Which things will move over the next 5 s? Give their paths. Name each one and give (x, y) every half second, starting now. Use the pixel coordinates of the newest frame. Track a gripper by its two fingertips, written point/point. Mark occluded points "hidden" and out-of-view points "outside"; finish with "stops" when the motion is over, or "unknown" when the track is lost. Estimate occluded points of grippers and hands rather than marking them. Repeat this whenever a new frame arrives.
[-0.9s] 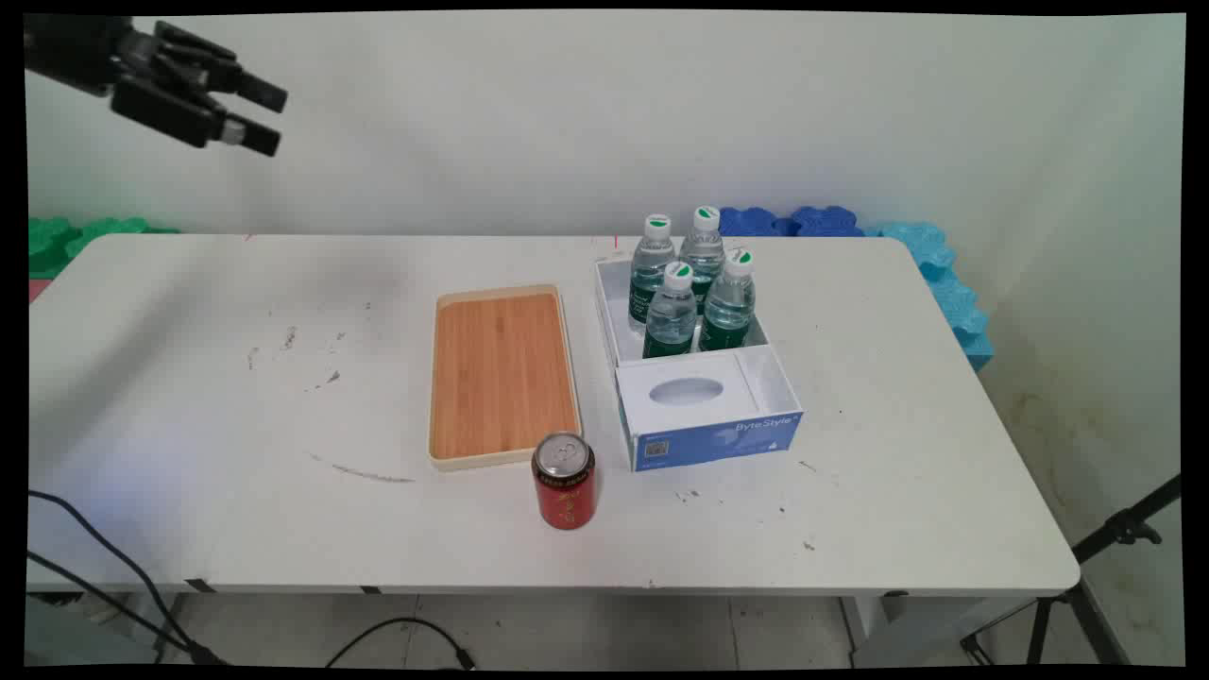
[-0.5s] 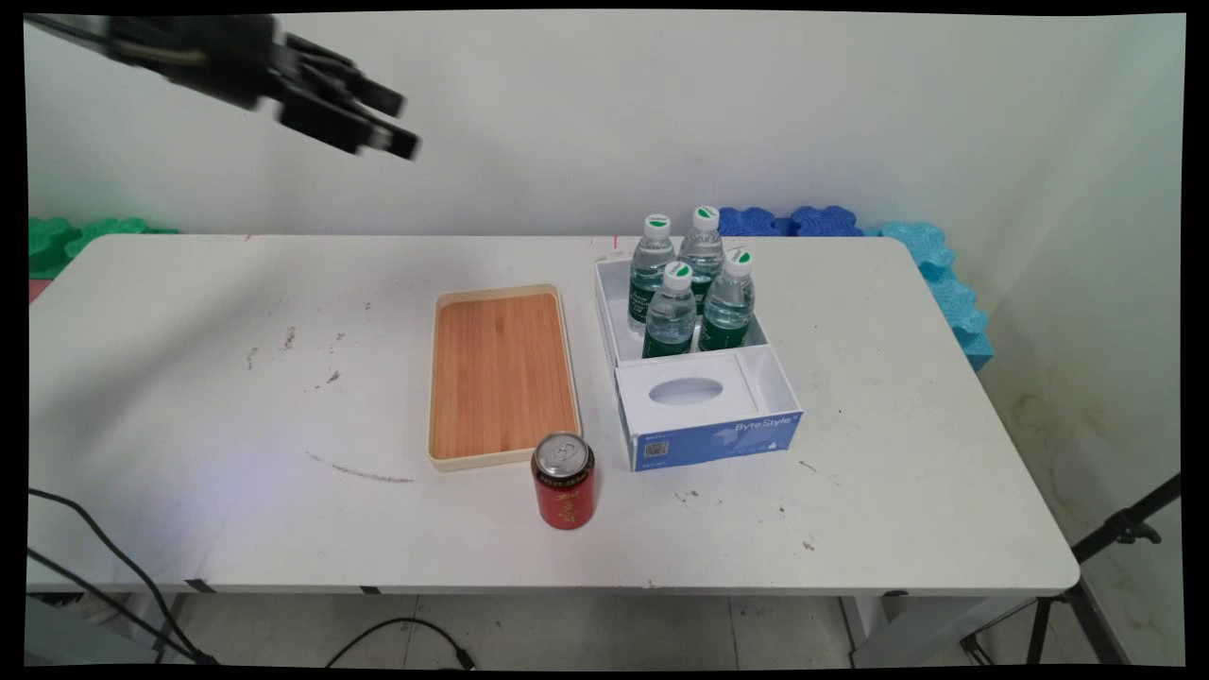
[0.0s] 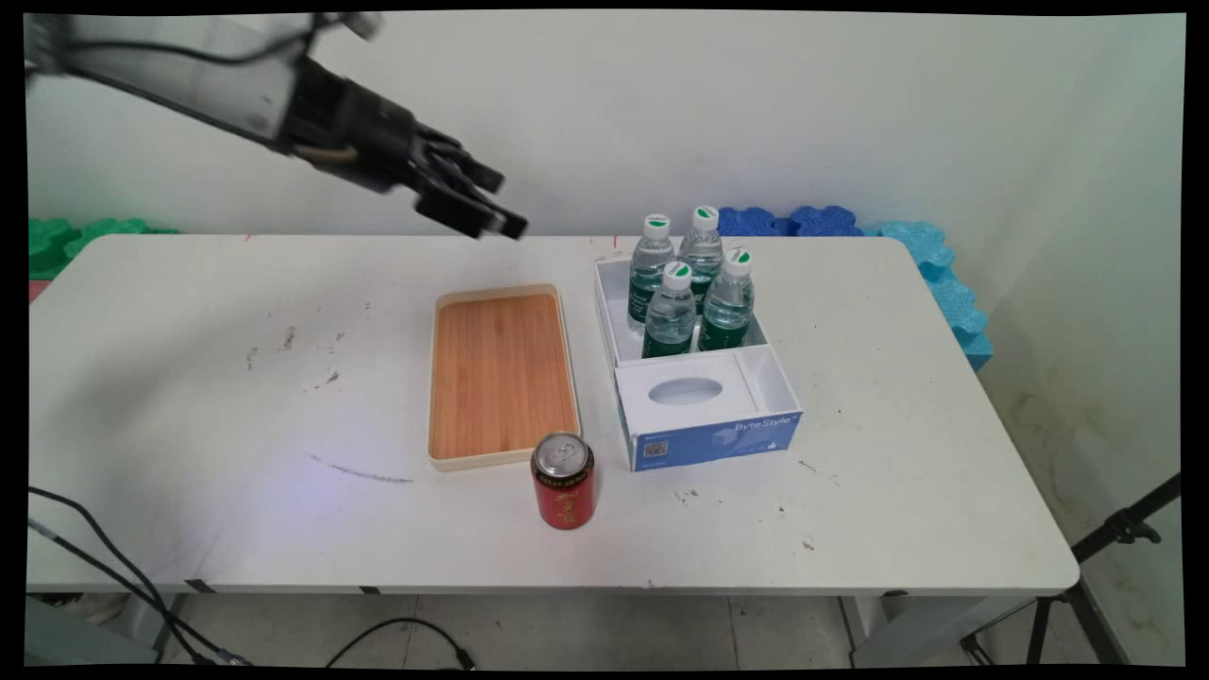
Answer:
clear water bottle with green label: (671, 323) (671, 323) (671, 323) (671, 323) (671, 323) (673, 321) (675, 312) (654, 291) (598, 259) (518, 256) (461, 292)
black robot gripper: (521, 229)/(499, 183) (589, 292)/(564, 245) (625, 316)/(602, 268) (652, 324)/(628, 280) (666, 329)/(643, 286) (677, 327)/(658, 294) (680, 319)/(665, 292) (656, 300)/(642, 271) (597, 263)/(586, 235) (513, 260)/(507, 230) (454, 295)/(452, 265)

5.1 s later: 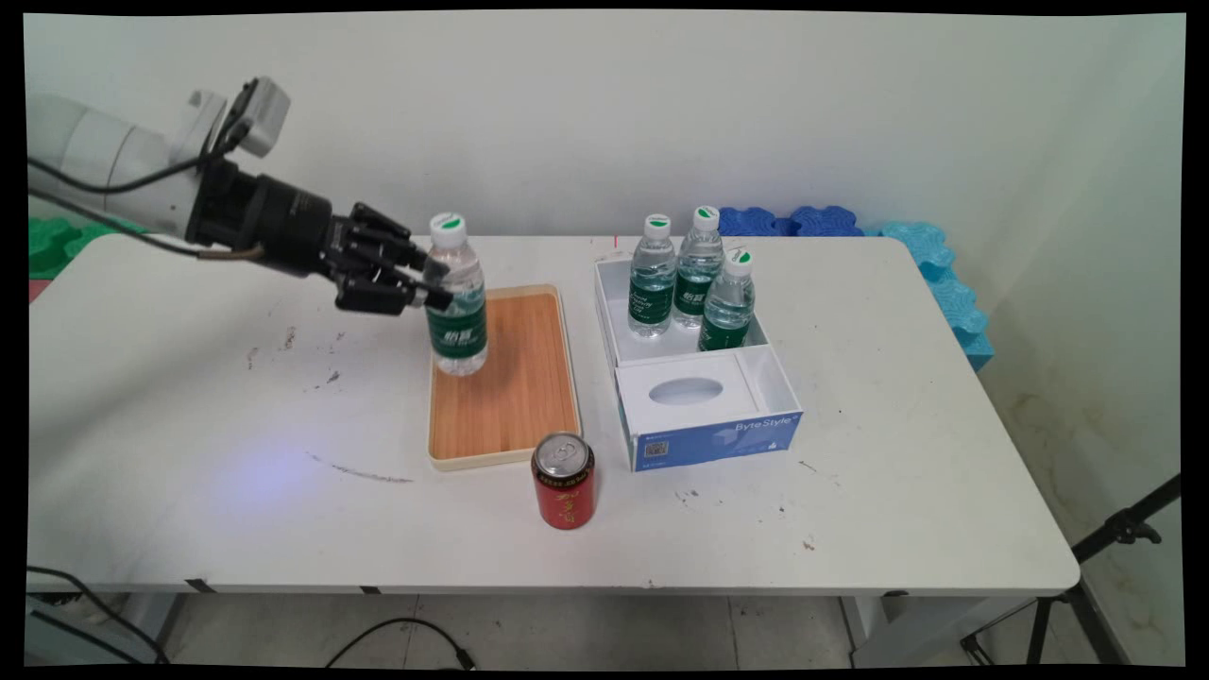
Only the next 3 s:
clear water bottle with green label: (455, 297) (459, 339) (471, 360) (481, 367) (497, 369) (518, 371) (531, 372)
black robot gripper: (448, 300)/(446, 270) (451, 341)/(449, 311) (465, 361)/(461, 331) (477, 369)/(472, 340) (493, 372)/(486, 340) (513, 374)/(505, 336) (525, 376)/(516, 334)

